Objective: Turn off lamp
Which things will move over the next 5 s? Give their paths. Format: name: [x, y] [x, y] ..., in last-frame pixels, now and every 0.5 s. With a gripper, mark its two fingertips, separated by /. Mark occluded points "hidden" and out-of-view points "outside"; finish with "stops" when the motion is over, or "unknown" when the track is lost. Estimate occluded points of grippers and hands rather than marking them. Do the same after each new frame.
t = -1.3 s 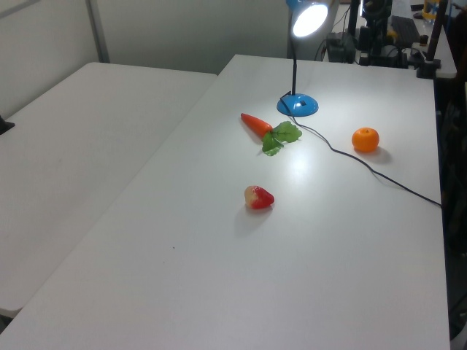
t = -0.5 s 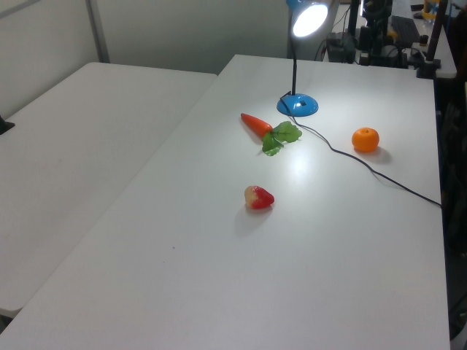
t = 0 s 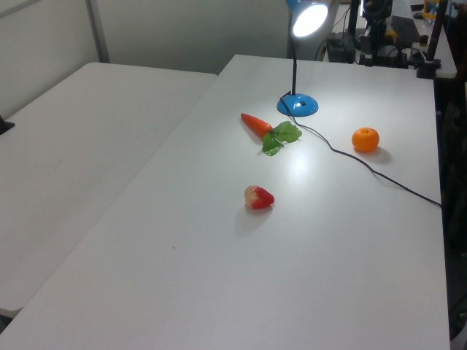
gripper: [372, 63]/[369, 66] [364, 65]/[363, 65] [348, 70]/[346, 70] [323, 81]/[322, 81] [315, 95]/[315, 95] [312, 95]/[312, 95] [309, 99]/[309, 99] [306, 99]/[306, 99] stops

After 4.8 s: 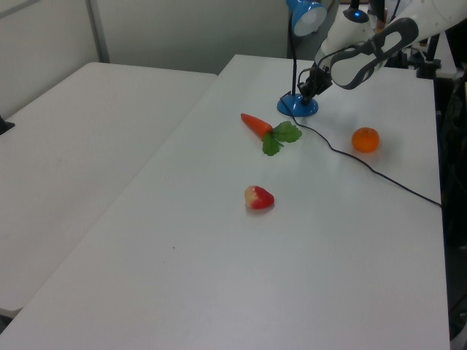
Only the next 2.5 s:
gripper: [304, 103]/[304, 103] [304, 103]/[304, 103] [304, 103]/[304, 104] [304, 106]/[303, 106] [312, 99]/[311, 100] [332, 83]/[329, 85]

